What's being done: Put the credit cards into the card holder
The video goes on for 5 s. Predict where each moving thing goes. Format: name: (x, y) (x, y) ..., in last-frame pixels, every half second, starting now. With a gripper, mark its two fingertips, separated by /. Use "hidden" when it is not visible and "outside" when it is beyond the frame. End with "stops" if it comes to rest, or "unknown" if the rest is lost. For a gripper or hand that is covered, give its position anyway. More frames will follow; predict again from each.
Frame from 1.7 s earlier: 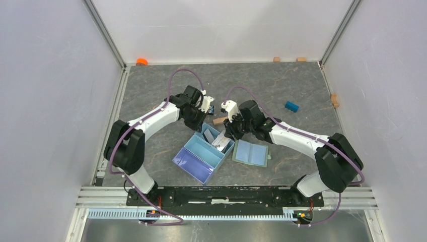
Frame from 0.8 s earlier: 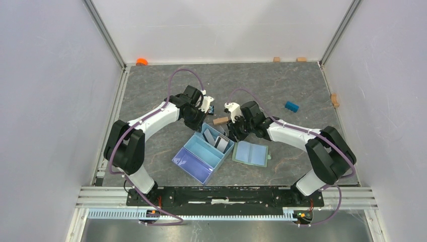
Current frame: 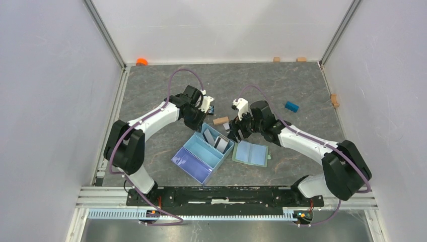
blue three-compartment tray: (204, 154) (204, 154) (204, 154) (204, 154) (204, 154) (204, 154) (204, 154) (200, 149) (192, 140) stops
silver card with black stripe: (221, 143) (220, 143) (221, 143) (222, 143) (222, 141) (223, 141) (223, 140) (229, 130) (240, 127) (247, 131) (242, 143)
white printed credit card: hidden hidden hidden hidden hidden hidden hidden (218, 138) (207, 127) (205, 125) hidden
gray credit card: (209, 136) (209, 136) (209, 136) (210, 136) (210, 136) (210, 136) (210, 136) (205, 132) (193, 124) (191, 123) hidden
robot's left gripper: (200, 131)/(200, 131) (201, 131)/(201, 131) (201, 131)/(201, 131) (201, 131)/(201, 131) (201, 131)/(201, 131) (201, 131)/(201, 131) (200, 131)/(200, 131) (195, 128)/(195, 128) (180, 121)/(180, 121) (165, 116)/(181, 119) (211, 122)/(221, 135)
robot's right gripper: (228, 136)/(237, 127) (222, 146)/(229, 134) (221, 140)/(228, 130) (223, 138)/(229, 129) (223, 136)/(226, 132) (224, 133)/(225, 132) (223, 136)/(223, 136) (230, 124)/(230, 124) (243, 122)/(243, 122) (251, 126)/(251, 126) (246, 136)/(246, 136)

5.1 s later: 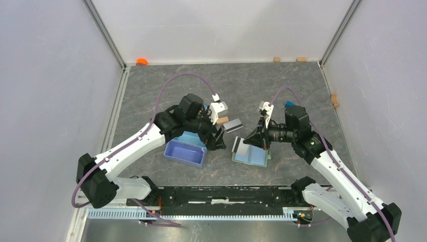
silver card with black stripe: (240, 146) (239, 154) (239, 152) (241, 144) (247, 136) (259, 149) (257, 151) stops
robot's left gripper: (218, 132)/(225, 146) (232, 152)/(233, 160) (236, 159)/(236, 159) (238, 154)/(238, 154) (236, 146)/(245, 154) (232, 149)/(244, 153) (230, 150)/(240, 153) (234, 151)/(238, 152) stops
robot's right gripper: (244, 140)/(244, 140) (242, 147)/(242, 147) (240, 150)/(241, 139) (239, 147)/(239, 146) (250, 133)/(250, 133) (260, 149)/(260, 149) (257, 151)/(257, 151) stops

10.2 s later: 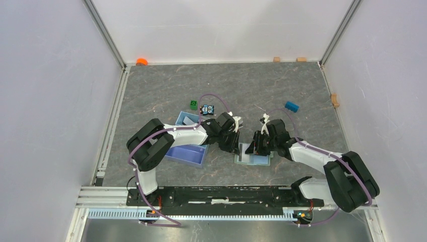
robot's left gripper: (237, 153)/(239, 154) (236, 147)/(245, 150) (196, 117)/(211, 117) (168, 116)/(182, 115) (176, 119)/(180, 119) (181, 120)/(181, 120) (185, 118)/(185, 118) stops
robot's right gripper: (246, 152)/(249, 153) (246, 145)/(252, 145) (239, 126)/(249, 121) (211, 120)/(218, 110) (200, 121)/(206, 112) (203, 127)/(208, 118) (205, 126)/(209, 119) (207, 124)/(212, 116) (207, 120)/(212, 112) (208, 112)/(211, 107) (208, 118)/(212, 110)

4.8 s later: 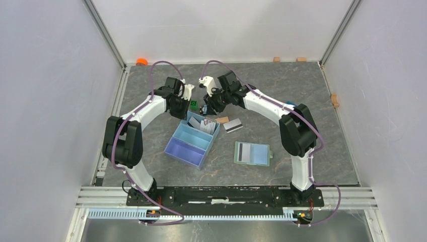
robot's right gripper: (207, 113)/(210, 109) (208, 124)/(213, 114) (208, 126)/(214, 116) (207, 121)/(213, 112) (208, 119)/(213, 110) (207, 116)/(211, 109) (207, 111)/(208, 110) (204, 117)/(208, 112) (202, 123)/(208, 113) (203, 125)/(210, 116) (204, 120)/(212, 111)

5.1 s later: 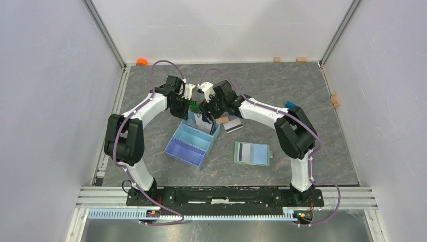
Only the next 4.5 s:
white printed credit card: (203, 122) (202, 122) (198, 118) (194, 119) (195, 120) (198, 115) (231, 118) (237, 134) (235, 142) (241, 143)
robot's left gripper: (187, 119)/(187, 119) (187, 119)/(187, 119) (187, 119)/(187, 119) (187, 119)/(187, 119) (187, 119)/(187, 119) (185, 118)/(190, 120) (181, 105)/(193, 110) (220, 123)/(225, 134) (230, 138)/(231, 139) (236, 139)/(236, 139)
robot's right gripper: (204, 118)/(212, 110) (203, 117)/(211, 109) (200, 113)/(207, 106) (196, 113)/(200, 109) (195, 113)/(195, 113) (200, 108)/(200, 108) (232, 112)/(232, 112) (240, 130)/(240, 130) (238, 133)/(238, 133) (246, 133)/(257, 127)

